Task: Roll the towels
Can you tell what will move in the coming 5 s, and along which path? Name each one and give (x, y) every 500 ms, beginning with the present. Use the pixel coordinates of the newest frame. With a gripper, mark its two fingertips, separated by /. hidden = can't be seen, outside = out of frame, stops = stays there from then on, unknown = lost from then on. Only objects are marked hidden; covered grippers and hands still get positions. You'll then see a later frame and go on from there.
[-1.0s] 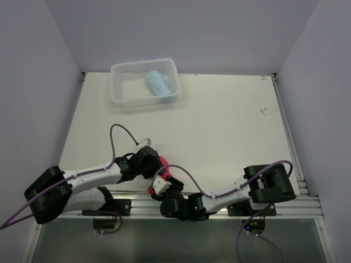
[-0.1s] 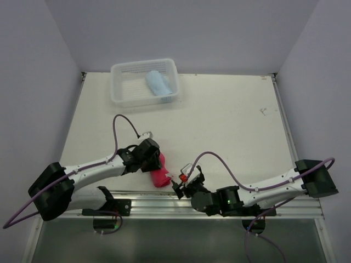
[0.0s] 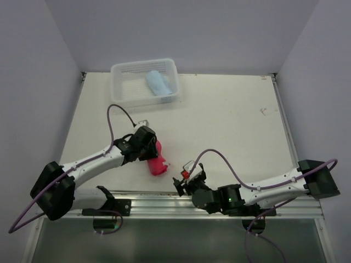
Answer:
red rolled towel: (156, 158) (142, 99) (137, 78) (138, 85) (138, 88) stops
robot's left gripper: (151, 155)/(158, 153) (138, 90)/(144, 87) (128, 75)/(134, 71) (133, 87)/(139, 83) (132, 92)/(139, 87) (131, 93)/(141, 85) (129, 92)/(140, 83) (126, 88)/(137, 80) (116, 77)/(131, 70) (110, 101)/(128, 98) (111, 114)/(130, 113)
robot's right gripper: (173, 177)/(187, 167) (184, 156)/(199, 149) (193, 144)/(209, 140) (194, 145)/(209, 141) (190, 146)/(205, 141) (191, 142)/(206, 137) (195, 137)/(211, 133) (198, 134)/(215, 130) (197, 132)/(215, 128) (215, 121)/(233, 123) (222, 112)/(241, 117)

